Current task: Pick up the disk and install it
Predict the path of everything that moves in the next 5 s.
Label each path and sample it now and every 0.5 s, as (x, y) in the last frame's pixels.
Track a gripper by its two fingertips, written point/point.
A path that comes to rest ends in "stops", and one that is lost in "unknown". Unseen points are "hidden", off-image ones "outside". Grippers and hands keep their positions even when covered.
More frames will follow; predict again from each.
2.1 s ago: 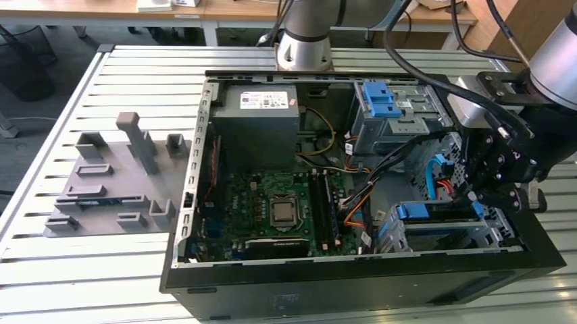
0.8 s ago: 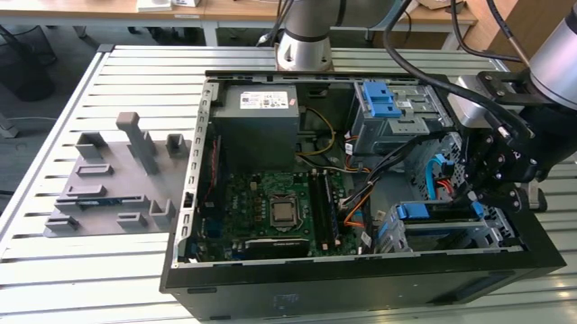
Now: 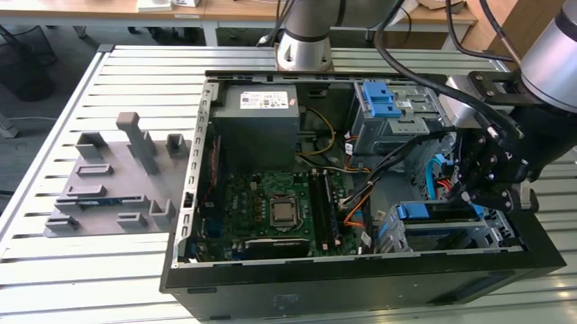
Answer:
black two-finger gripper: (445, 196)/(450, 201) (447, 194)/(452, 198) (446, 193)/(451, 197) (443, 192)/(448, 197) (443, 189)/(447, 194) (444, 185)/(449, 190) (446, 180)/(450, 185) (446, 176)/(450, 180) (445, 171)/(450, 176) (444, 168)/(449, 172) (443, 165)/(447, 169)

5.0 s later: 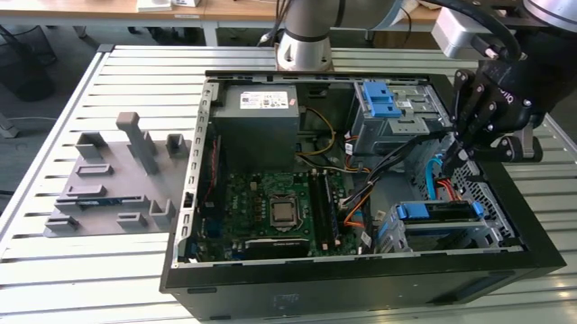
black two-finger gripper: (443, 165)/(447, 169) (443, 165)/(447, 169) (443, 166)/(447, 170) (443, 167)/(447, 172) (442, 168)/(446, 172) (440, 171)/(445, 175) (439, 173)/(443, 178) (436, 175)/(441, 180) (434, 177)/(438, 182) (433, 181)/(438, 185) (434, 185)/(439, 189)

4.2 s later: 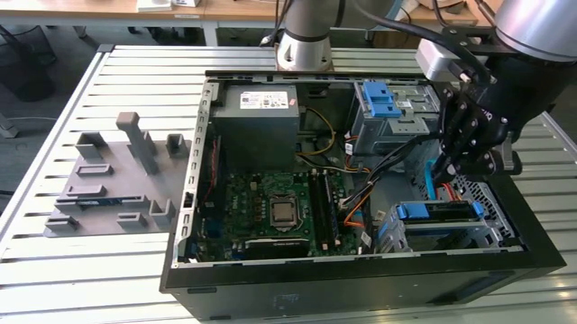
black two-finger gripper: (433, 178)/(437, 183) (434, 182)/(438, 187) (434, 186)/(439, 191) (434, 189)/(439, 193) (434, 191)/(439, 196) (434, 193)/(438, 198) (434, 195)/(438, 200) (434, 197)/(439, 202) stops

